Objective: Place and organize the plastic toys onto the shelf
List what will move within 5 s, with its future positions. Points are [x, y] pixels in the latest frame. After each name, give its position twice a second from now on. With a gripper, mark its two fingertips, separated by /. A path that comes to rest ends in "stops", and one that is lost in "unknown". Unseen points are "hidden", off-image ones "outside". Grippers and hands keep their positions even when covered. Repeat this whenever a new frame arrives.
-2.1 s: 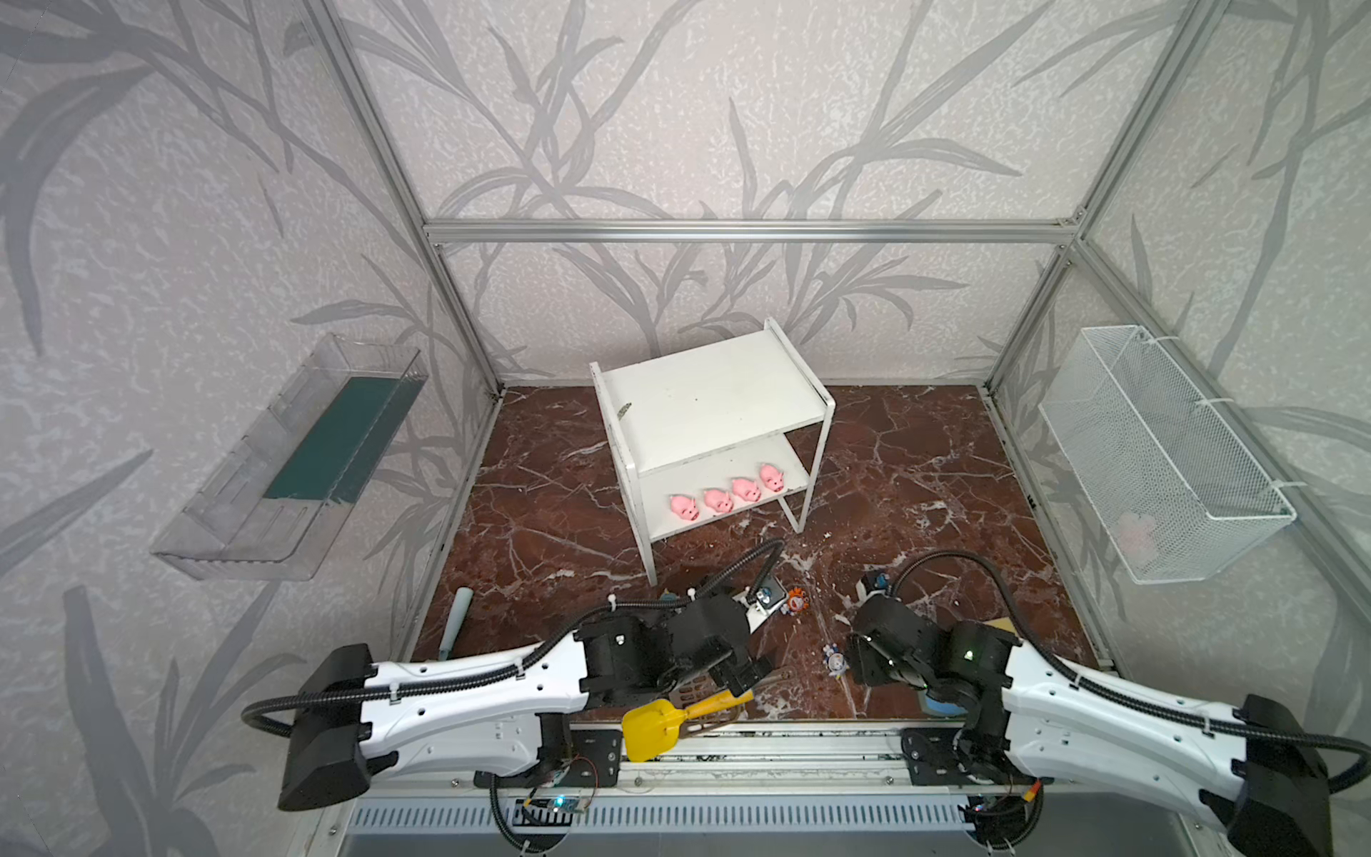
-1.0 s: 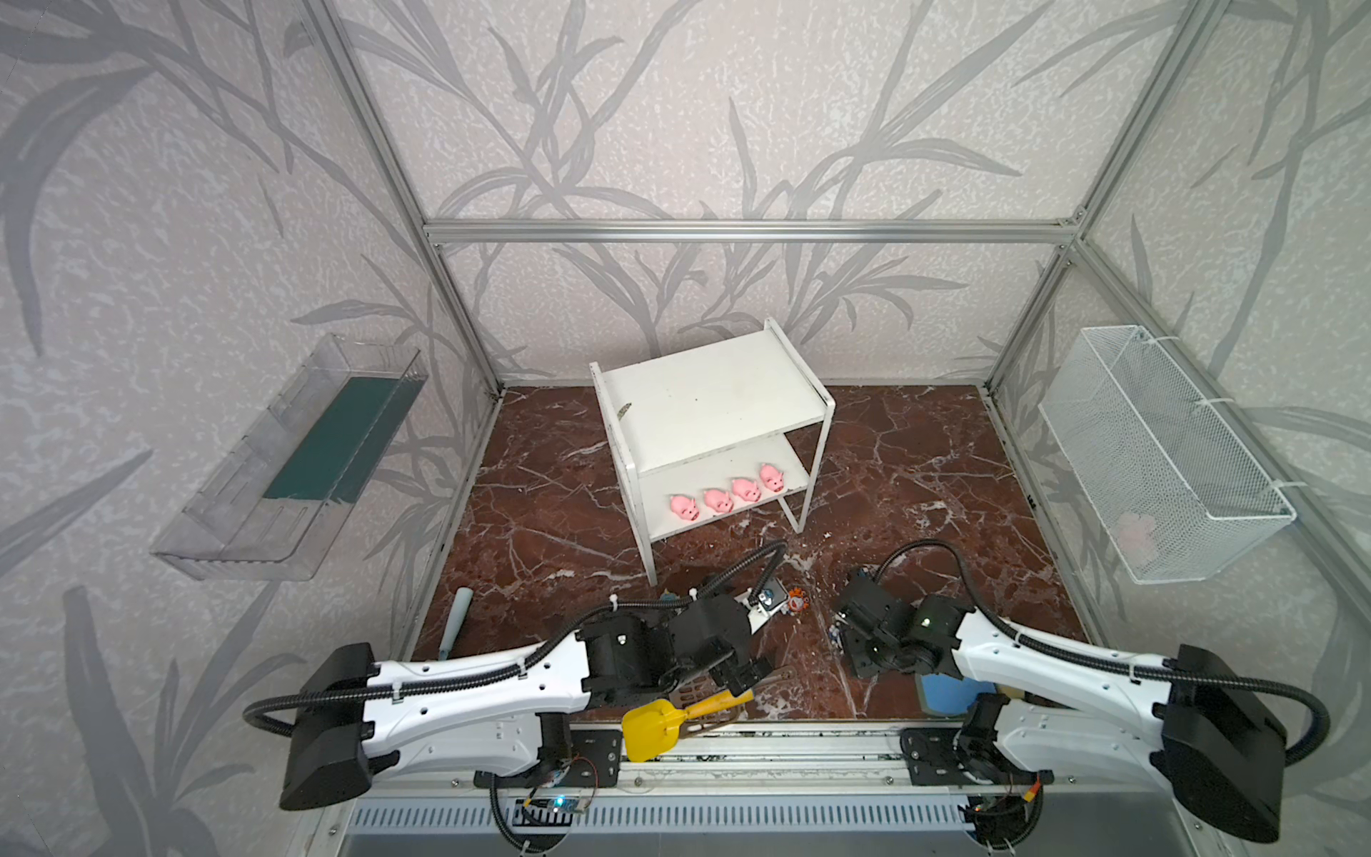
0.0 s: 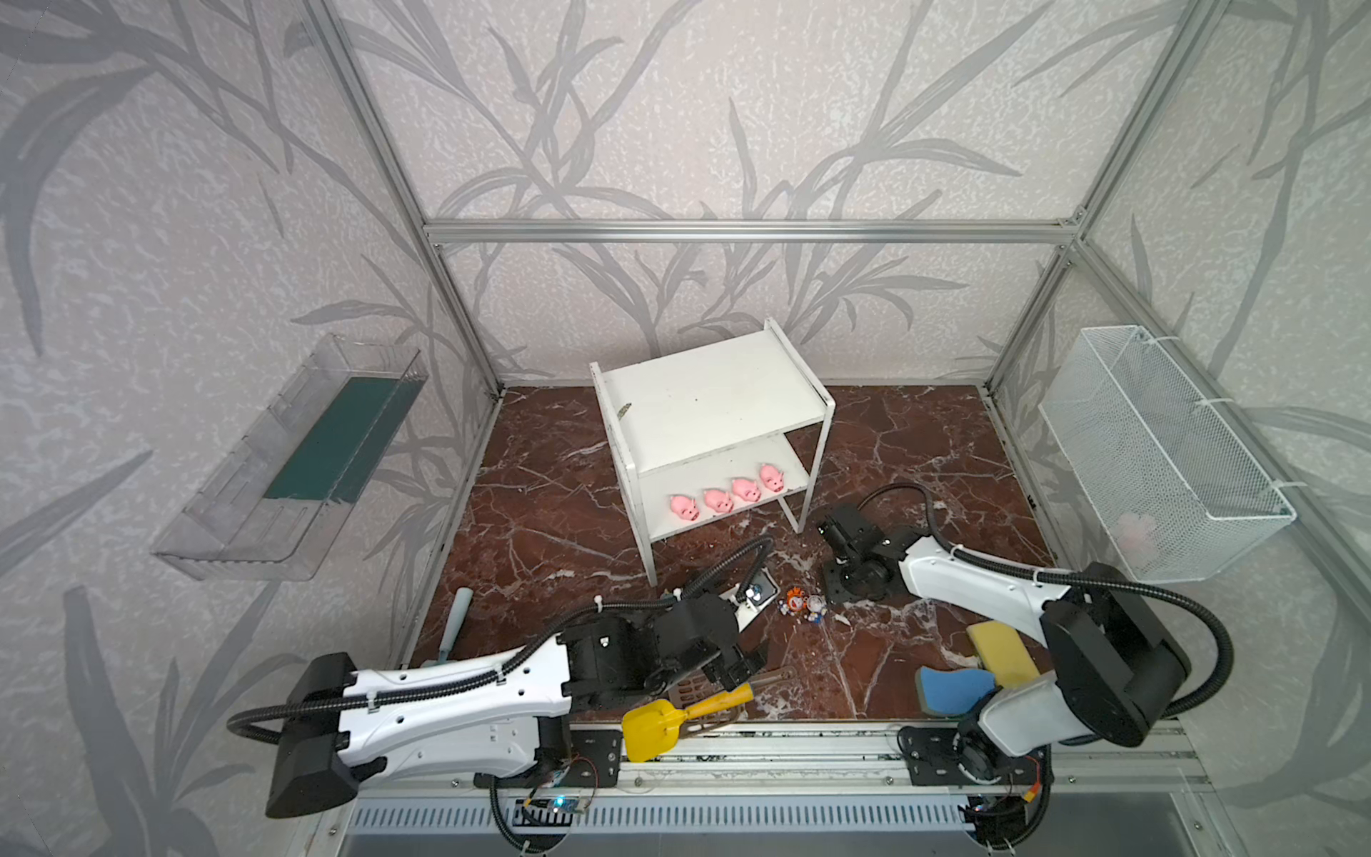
blond-haired figurine: [816, 608] [816, 608] [816, 608] [814, 602] [807, 581] [763, 521] [694, 446] [663, 439] [651, 438] stops
robot's left gripper: [731, 582]/[768, 639] [732, 584]/[769, 641] [736, 592]/[770, 651] [736, 592]/[769, 651] [714, 578]/[752, 638] [613, 538]/[667, 590] [585, 517]/[644, 570] [587, 515]/[646, 570] [589, 521]/[646, 575] [594, 520]/[651, 574] [604, 520]/[659, 573]
robot's right gripper: [828, 586]/[858, 580] [820, 598]/[845, 596] [807, 601]/[826, 600] [809, 602]/[821, 601] [807, 580]/[817, 572] [755, 519]/[763, 503] [678, 440]/[686, 424] [652, 441]/[659, 424] [639, 440]/[644, 422] stops

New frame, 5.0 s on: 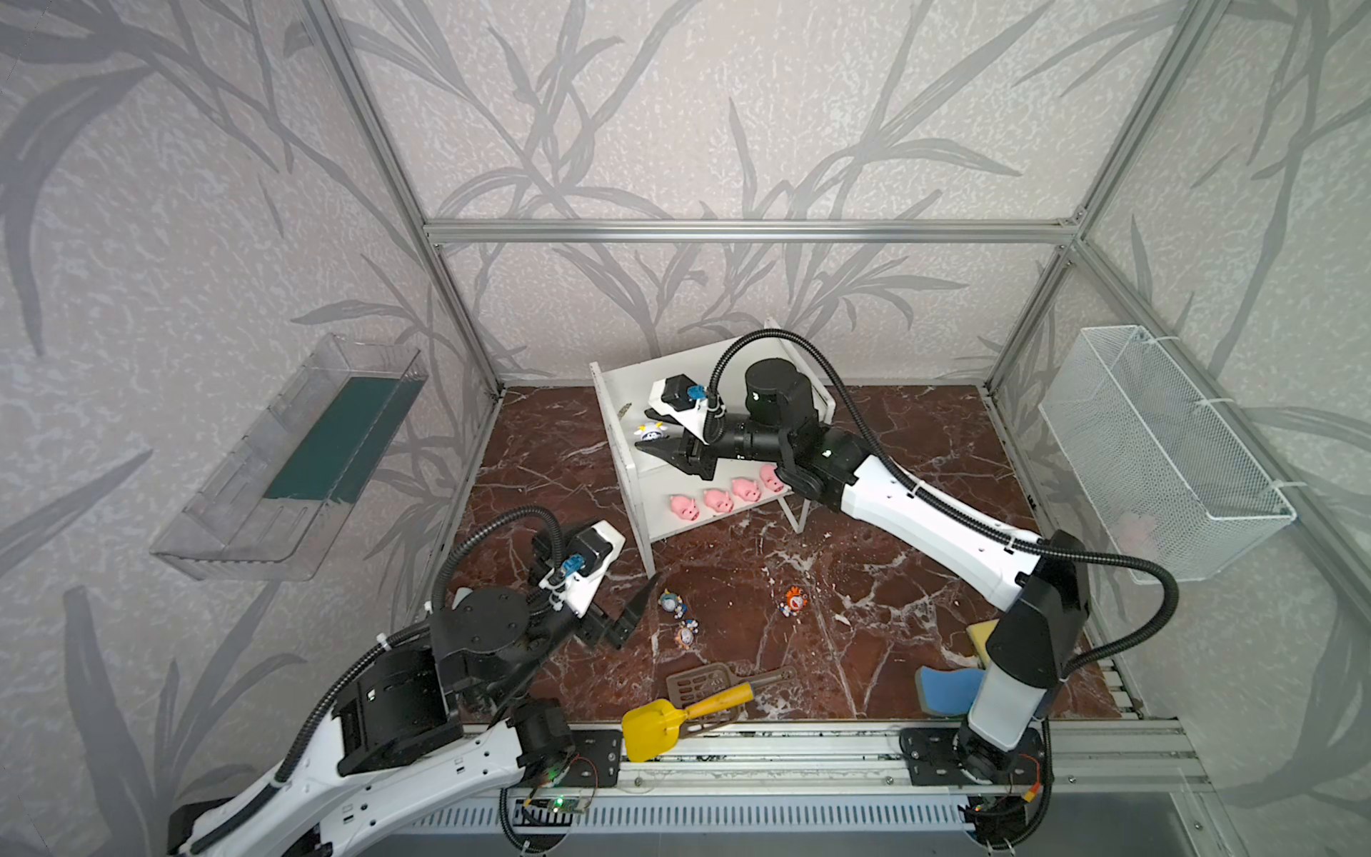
orange-haired figurine: [793, 600] [793, 600] [793, 600] [793, 600] [793, 600] [793, 600] [793, 600] [789, 600] [783, 607] [775, 603] [773, 563]
robot's left gripper: [605, 520]/[660, 573] [610, 518]/[665, 571] [611, 518]/[666, 570] [634, 522]/[684, 577] [645, 527]/[692, 584] [661, 539]/[703, 600] [717, 582]/[743, 645] [714, 580]/[740, 645] [712, 578]/[739, 643] [709, 575]/[737, 639] [684, 553]/[721, 614]
robot's right gripper: [637, 443]/[645, 415] [647, 445]/[655, 417] [658, 440]/[667, 407] [753, 531]/[781, 470] [800, 603]/[832, 583] [793, 604]/[821, 601] [787, 596]/[810, 597] [778, 594]/[796, 594] [775, 608]/[793, 604] [771, 603]/[785, 596] [771, 571]/[782, 553]

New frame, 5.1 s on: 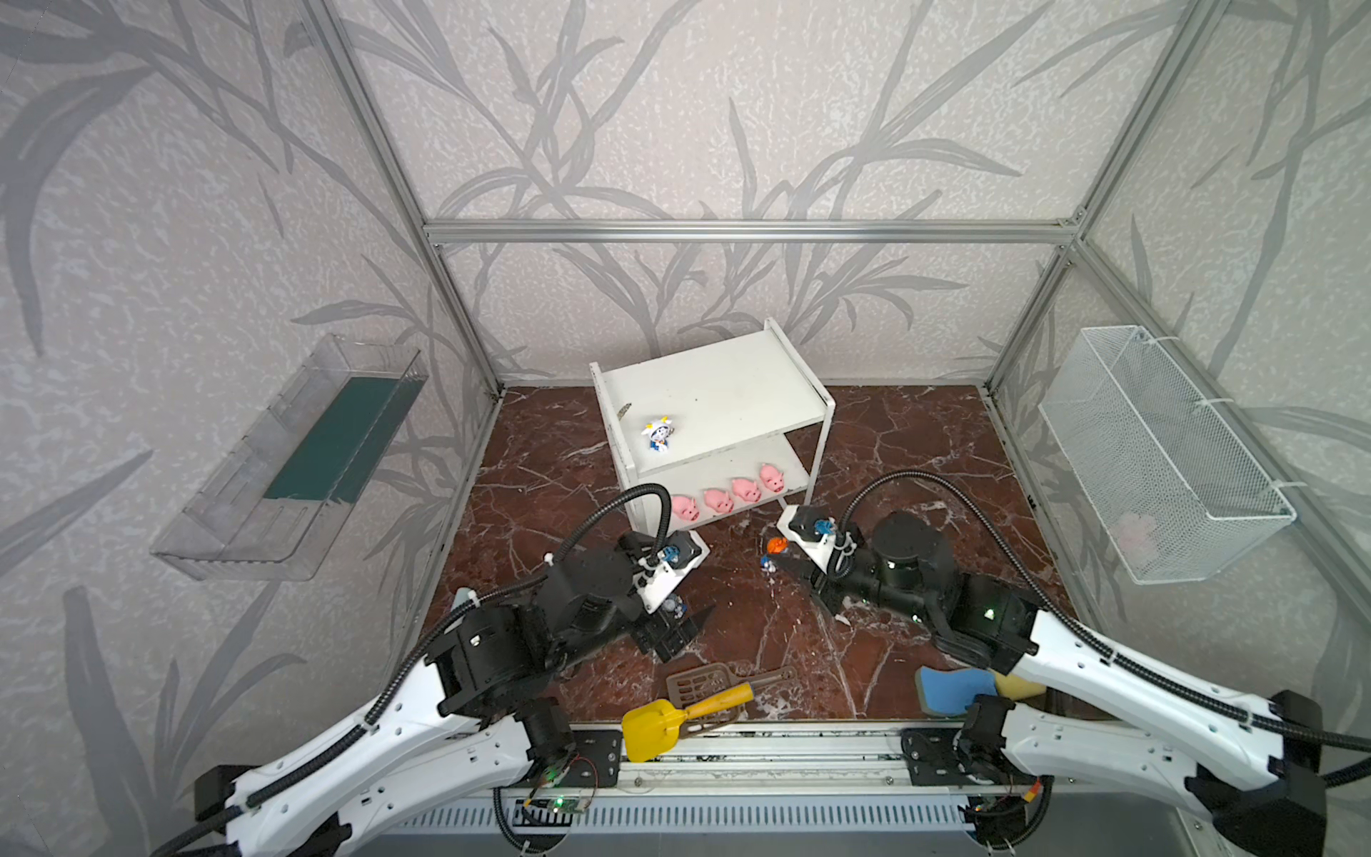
orange-haired figurine: [773, 553] [730, 473] hidden [698, 424] [696, 411] hidden hidden hidden [696, 414] stops
robot's left gripper: [674, 545]/[713, 605] [623, 522]/[675, 573] [614, 510]/[669, 560] [602, 502]/[660, 551] [599, 505]/[658, 554] [598, 508]/[656, 557] [594, 510]/[653, 559] [593, 510]/[652, 559] [595, 512]/[653, 561] [597, 531]/[653, 577] [598, 534]/[654, 579]
robot's right gripper: [769, 555]/[779, 536] [726, 467]/[734, 444] [692, 440]/[697, 417] [691, 433]/[696, 411] [691, 417]/[695, 396] [689, 420]/[694, 396] [683, 421]/[688, 394] [682, 422]/[688, 392] [719, 448]/[745, 378] [735, 643]/[752, 574] [691, 652]/[711, 610]

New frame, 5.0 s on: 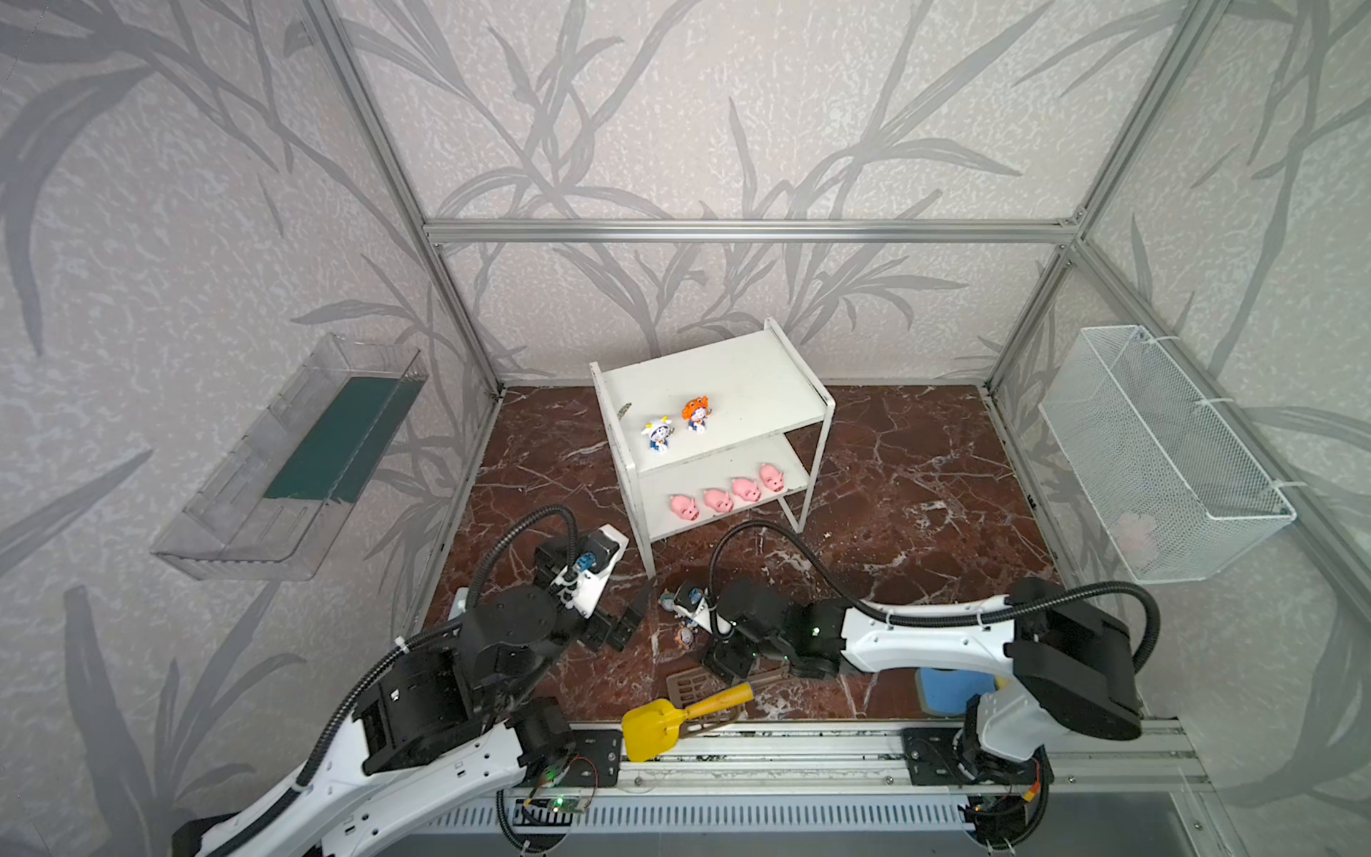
brown-haired figurine: [685, 632] [685, 632] [685, 632] hidden hidden hidden [728, 604] [716, 626] [716, 626] [716, 624] [716, 611]
robot's right gripper: [691, 652]/[711, 610] [699, 637]/[707, 602] [690, 635]/[692, 601] [680, 643]/[678, 611] [679, 636]/[678, 620] [694, 626]/[694, 615] [743, 610]/[747, 599] [756, 634]/[770, 605] [745, 637]/[760, 604] [715, 644]/[734, 611] [725, 621]/[751, 590]

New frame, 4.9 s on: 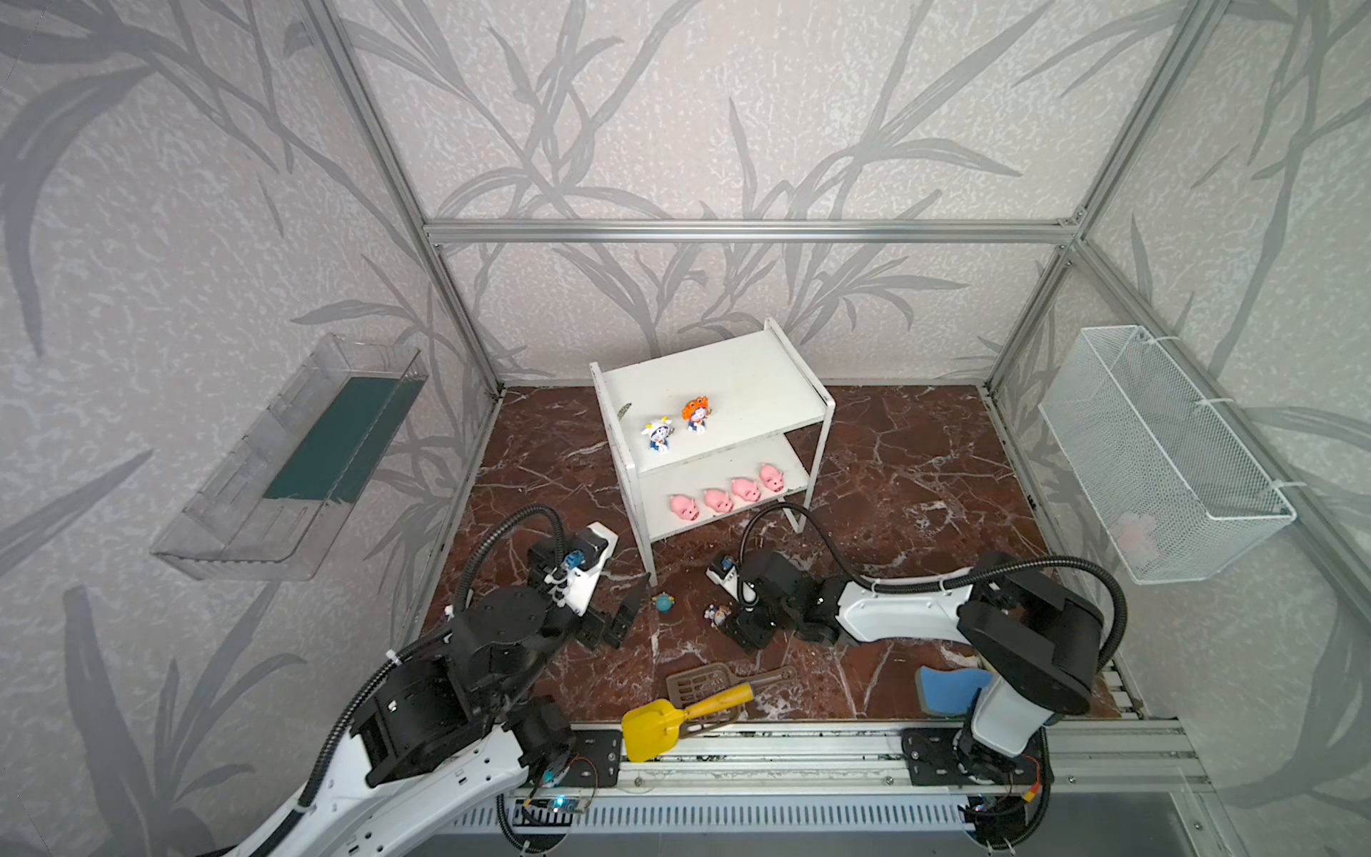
brown-haired figurine: [716, 615] [716, 588] [717, 585] [718, 585] [718, 585] [724, 591] [732, 596] [756, 559] [778, 440] [751, 420] [738, 409]
robot's left gripper: [592, 533]/[648, 575] [593, 533]/[649, 576] [593, 533]/[649, 576] [594, 533]/[651, 575] [594, 533]/[651, 575] [594, 533]/[650, 575] [595, 533]/[651, 575] [603, 533]/[658, 576] [632, 526]/[682, 574] [640, 531]/[687, 583] [636, 533]/[684, 585]
robot's right gripper: [721, 625]/[746, 594] [729, 591]/[758, 565] [742, 583]/[774, 565] [718, 583]/[746, 574] [709, 582]/[732, 574] [703, 590]/[718, 583] [727, 597]/[738, 588] [749, 566]/[759, 547] [771, 436]/[785, 418] [741, 421]/[751, 401] [732, 413]/[742, 393]

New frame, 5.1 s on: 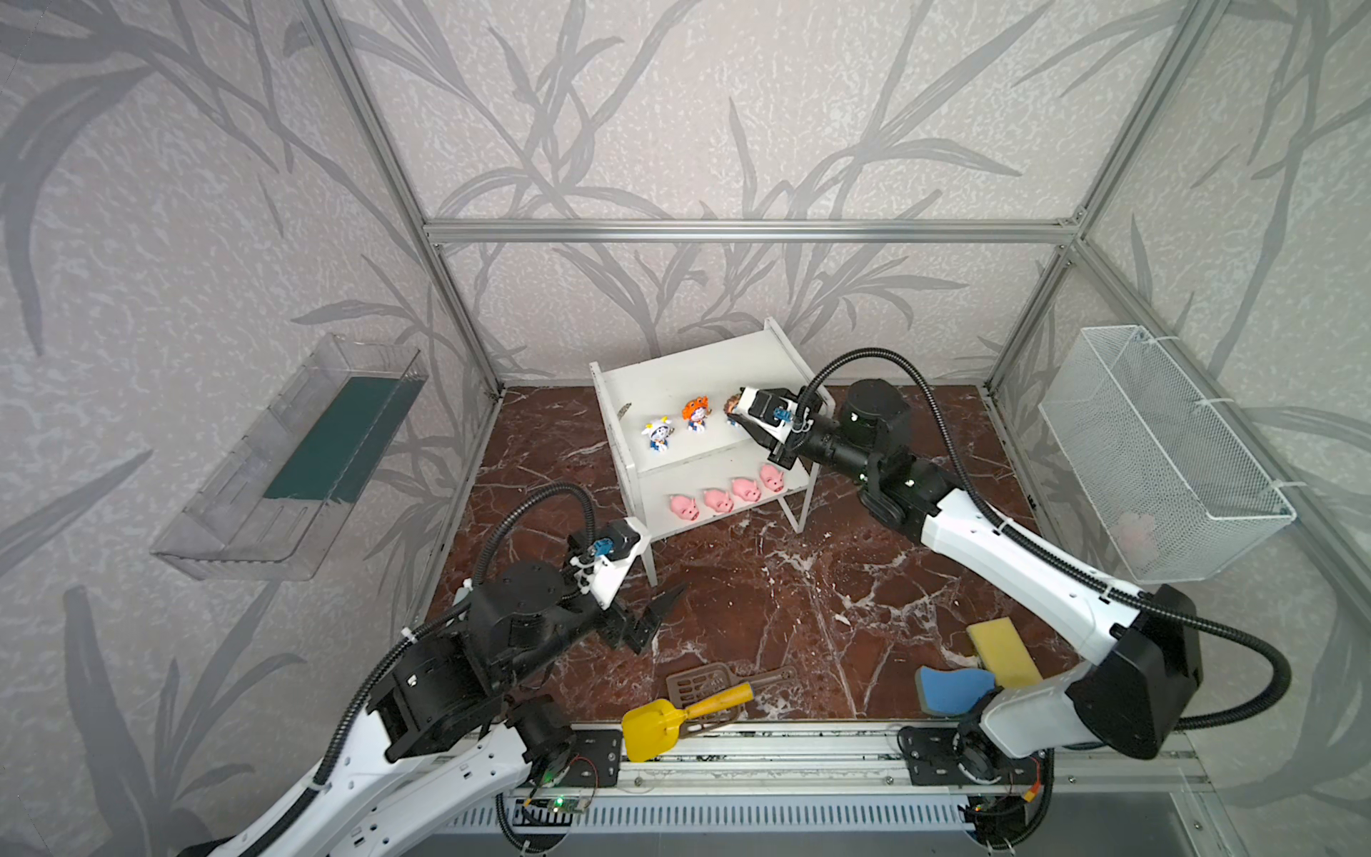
robot's left gripper: [636, 533]/[683, 586] [635, 534]/[683, 586] [634, 534]/[682, 586] [634, 534]/[682, 586] [633, 534]/[681, 585] [620, 544]/[673, 584] [618, 573]/[673, 593] [595, 570]/[651, 588] stops
robot's right gripper: [731, 411]/[741, 391] [729, 406]/[738, 387] [728, 408]/[739, 384] [727, 413]/[741, 384] [730, 451]/[747, 406] [749, 612]/[763, 553] [733, 632]/[749, 595] [679, 631]/[698, 602] [663, 620]/[686, 595] [652, 602]/[670, 584] [675, 604]/[686, 593]

